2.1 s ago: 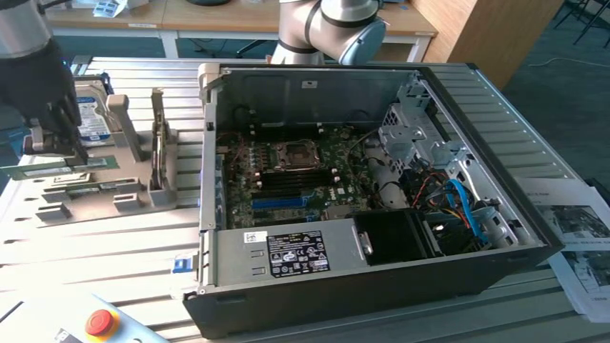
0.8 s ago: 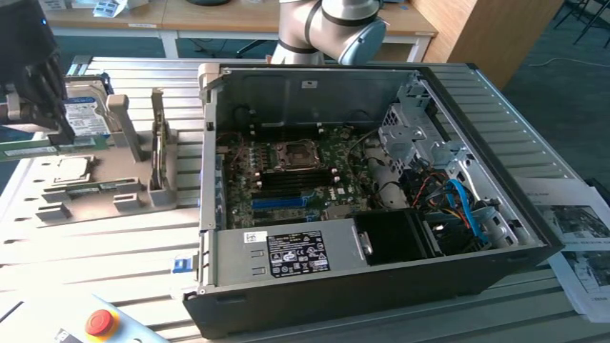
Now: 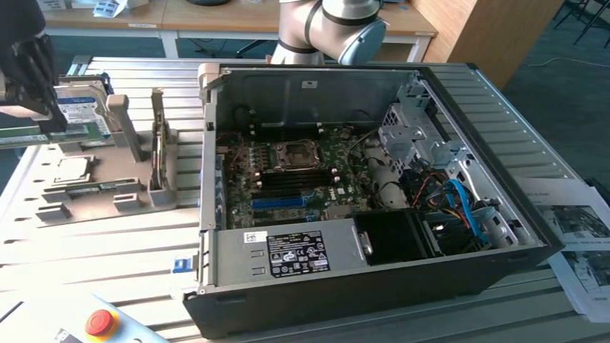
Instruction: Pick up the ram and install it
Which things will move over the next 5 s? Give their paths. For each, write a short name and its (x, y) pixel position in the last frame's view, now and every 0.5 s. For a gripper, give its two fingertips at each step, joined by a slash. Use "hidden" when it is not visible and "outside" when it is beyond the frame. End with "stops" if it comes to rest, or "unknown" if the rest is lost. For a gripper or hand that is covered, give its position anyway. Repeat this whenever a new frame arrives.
green RAM stick: (37, 134) (38, 133) (39, 131) (40, 129) (42, 127) (47, 127) (59, 127) (65, 126) stops
gripper: (62, 131)/(62, 132) (58, 125)/(58, 126) (56, 122)/(56, 123) (56, 122)/(56, 123) (61, 122)/(60, 123) (72, 122)/(72, 123) (84, 121)/(84, 122) (91, 121)/(91, 122) stops

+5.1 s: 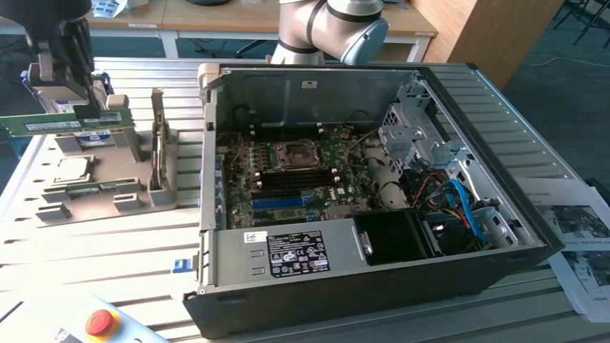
green RAM stick: (69, 123) (80, 123) (92, 122) (105, 122) (119, 122) (133, 121) (148, 121) (162, 120) (176, 120) (190, 119) (203, 119)
gripper: (93, 118)/(93, 119) (104, 117)/(104, 118) (116, 117)/(116, 118) (128, 117)/(128, 118) (140, 116)/(140, 117) (154, 116)/(154, 117) (167, 116)/(167, 117) (181, 115)/(181, 116) (194, 115)/(194, 116) (207, 115)/(207, 116) (220, 114)/(220, 115)

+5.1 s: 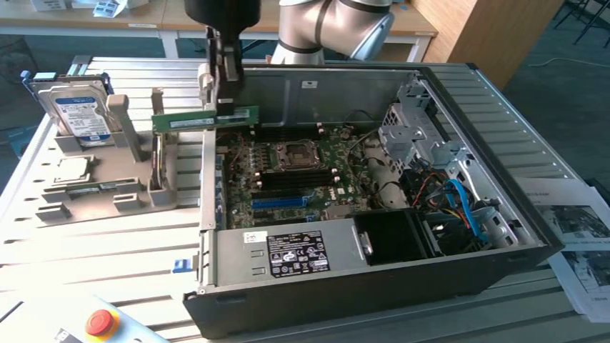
green RAM stick: (206, 119) (220, 119) (233, 119) (246, 119) (258, 119) (271, 120) (281, 120) (287, 120) stops
gripper: (223, 114)/(223, 115) (236, 114)/(236, 115) (249, 114)/(249, 115) (262, 114)/(262, 114) (274, 113)/(275, 114) (287, 113)/(287, 114) (300, 113)/(300, 114) stops

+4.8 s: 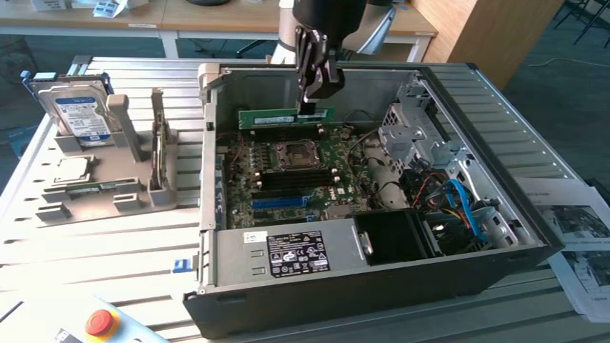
green RAM stick: (286, 118) (290, 118) (295, 118) (303, 118) stops
gripper: (303, 113)/(304, 114) (303, 113)/(304, 114) (314, 113)/(314, 114) (320, 113)/(320, 114) stops

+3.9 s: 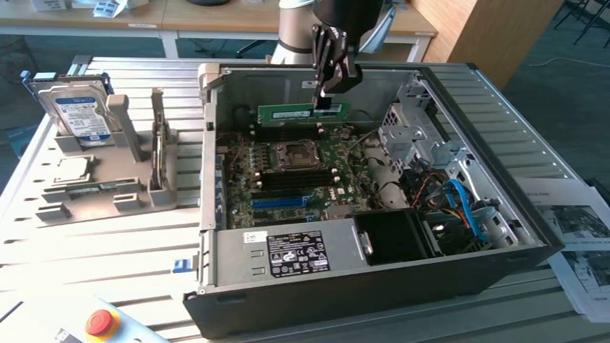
green RAM stick: (304, 114) (304, 115) (304, 116) (305, 116) (305, 117) (305, 119) (304, 122) (303, 125) (303, 129) (302, 132) (302, 136)
gripper: (319, 108)/(320, 108) (319, 107)/(320, 108) (320, 110)/(320, 110) (320, 111)/(321, 112) (320, 111)/(321, 112) (320, 111)/(321, 112) (320, 113)/(320, 114) (319, 117)/(319, 118) (318, 122)/(319, 123) (317, 127)/(318, 128) (317, 132)/(317, 132)

